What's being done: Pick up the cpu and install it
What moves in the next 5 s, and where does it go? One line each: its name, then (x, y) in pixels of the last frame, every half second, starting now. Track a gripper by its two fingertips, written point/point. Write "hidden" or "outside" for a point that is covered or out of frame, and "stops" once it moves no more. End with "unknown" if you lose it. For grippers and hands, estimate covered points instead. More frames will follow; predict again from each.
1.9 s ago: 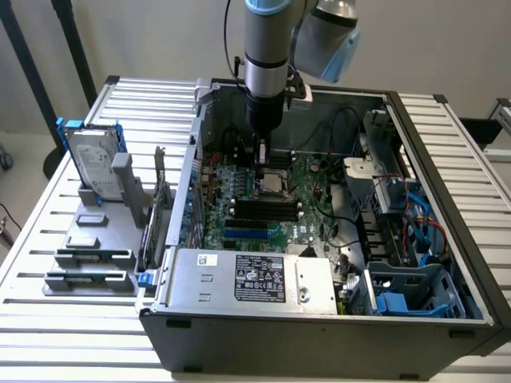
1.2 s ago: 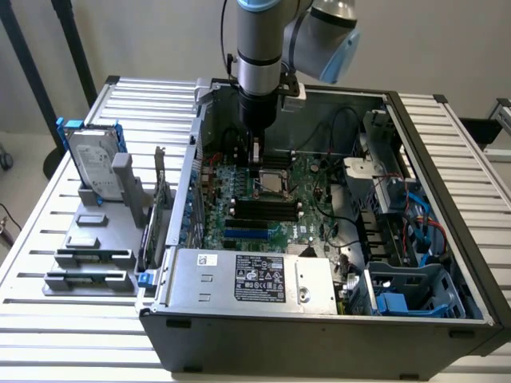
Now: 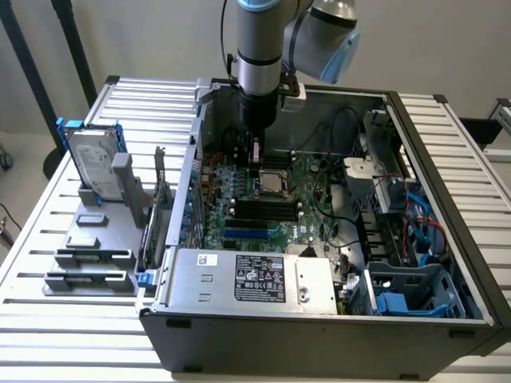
black robot gripper: (255, 178)/(255, 173) (260, 168)/(260, 163) (267, 162)/(267, 157) (276, 162)/(276, 157) (286, 162)/(286, 157) (295, 161)/(295, 157) (304, 161)/(304, 157) (309, 163)/(308, 158) (314, 165)/(313, 160) (317, 167)/(317, 162) (315, 170)/(314, 165)

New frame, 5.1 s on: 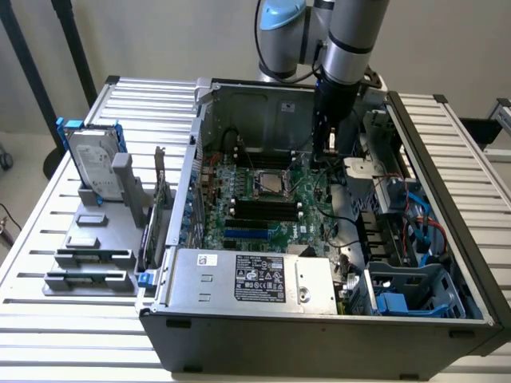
metal CPU socket load plate: (296, 173) (295, 172) (293, 171) (289, 171) (285, 171) (278, 177) (272, 181) stops
black robot gripper: (315, 171)/(314, 166) (310, 170)/(309, 165) (304, 170)/(304, 165) (299, 170)/(299, 166) (294, 171)/(294, 166) (289, 170)/(289, 165) (284, 169)/(284, 165) (274, 171)/(274, 166) (267, 172)/(267, 167) (263, 174)/(263, 169) (261, 175)/(261, 170)

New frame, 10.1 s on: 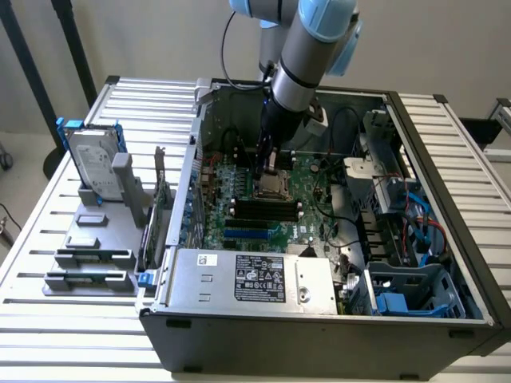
black robot gripper: (256, 181)/(256, 176) (253, 180)/(253, 175) (250, 178)/(250, 173) (246, 175)/(246, 171) (244, 174)/(244, 169) (244, 174)/(244, 169) (244, 174)/(244, 169) (243, 173)/(243, 168) (242, 171)/(242, 167) (240, 170)/(240, 166) (238, 169)/(238, 164)

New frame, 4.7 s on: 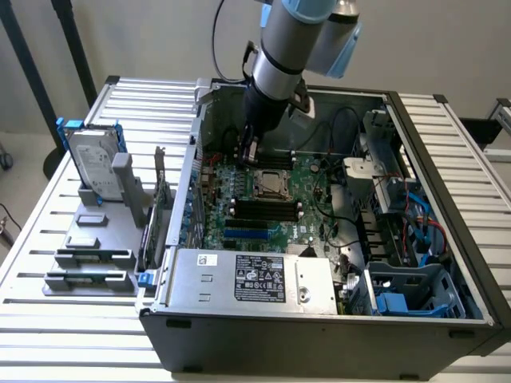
black robot gripper: (240, 170)/(240, 165) (237, 168)/(237, 163) (235, 166)/(235, 162) (233, 165)/(232, 160) (231, 163)/(230, 158) (229, 161)/(228, 157) (227, 160)/(226, 156) (226, 159)/(225, 154) (224, 158)/(223, 153) stops

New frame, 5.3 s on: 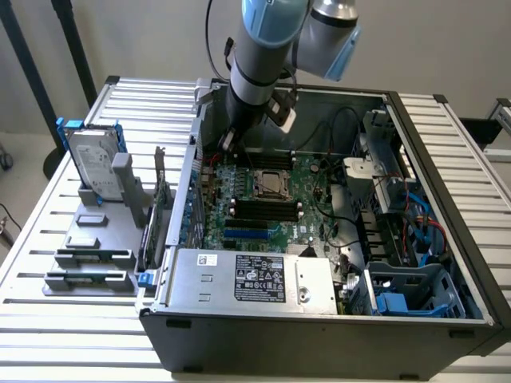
thin metal socket lever: (248, 156) (248, 156) (248, 155) (249, 155) (252, 155) (254, 155) (256, 155) (259, 155) (261, 156) stops
black robot gripper: (221, 155)/(220, 151) (221, 154)/(220, 150) (222, 152)/(220, 148) (223, 151)/(221, 147) (226, 151)/(224, 147) (230, 150)/(228, 147) (233, 150)/(231, 147) (236, 150)/(234, 147) (239, 153)/(237, 150) (242, 156)/(240, 153) (242, 159)/(240, 156)

